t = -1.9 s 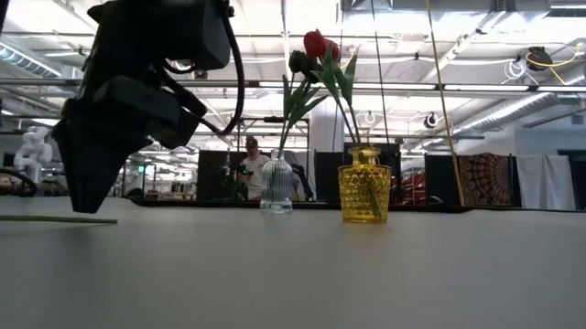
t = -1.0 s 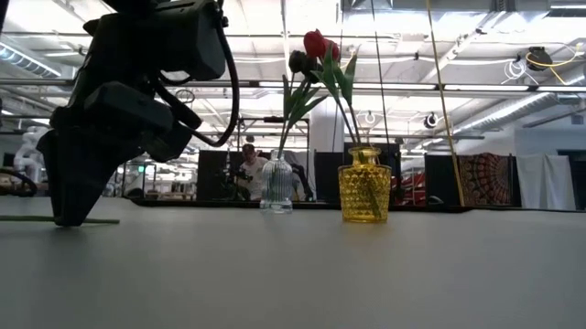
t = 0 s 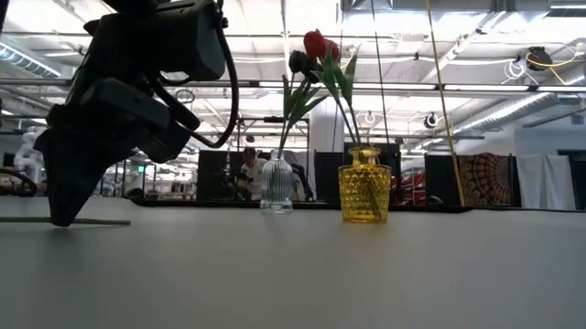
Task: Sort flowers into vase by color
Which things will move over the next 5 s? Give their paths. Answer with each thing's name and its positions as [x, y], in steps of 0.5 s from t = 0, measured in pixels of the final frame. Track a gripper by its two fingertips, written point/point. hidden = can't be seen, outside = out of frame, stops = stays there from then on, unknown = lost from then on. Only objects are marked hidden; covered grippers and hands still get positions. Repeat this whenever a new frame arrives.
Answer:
red tulip with green stem: [44, 220] [50, 204] [58, 167] [71, 102] [81, 47] hidden hidden hidden hidden hidden hidden
robot's left gripper: [57, 221]/[58, 221] [57, 215]/[57, 215] [131, 184]/[131, 184] [217, 137]/[217, 137] [272, 64]/[272, 64] outside outside outside outside outside outside

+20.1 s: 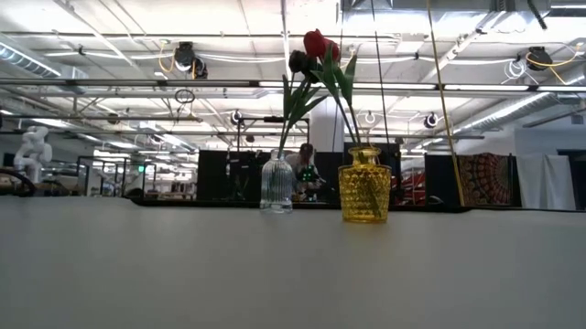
red tulip with green stem: [536, 12] [479, 23] [422, 34] [375, 42] [358, 48] [349, 54] [349, 53] [349, 55] [348, 58] [347, 62] [346, 65]
robot's right gripper: outside outside outside outside [348, 24]/[348, 24] [340, 44]/[340, 44] [338, 41]/[338, 41] [340, 45]/[340, 45] stops

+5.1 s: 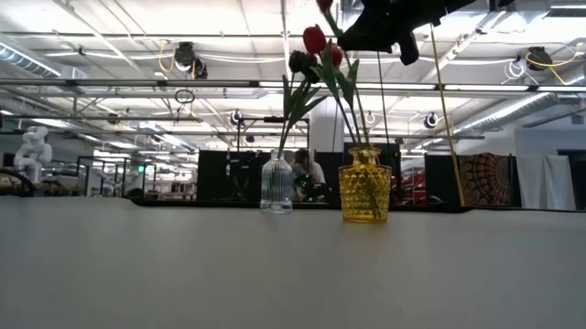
red tulip with green stem: [346, 66] [345, 95] [344, 101] stops
robot's left gripper: outside outside outside outside outside [65, 7]/outside [77, 52]/[83, 43] [85, 66]/[93, 57] [105, 91]/[114, 80] [109, 115]/[118, 106] [108, 135]/[119, 126]
robot's right gripper: [336, 47]/[339, 50] [333, 40]/[340, 48] [337, 4]/[343, 16] outside outside outside/[455, 4] [454, 18]/[453, 34] [452, 51]/[450, 66] [449, 69]/[448, 84] [449, 68]/[448, 84] [449, 74]/[448, 90]

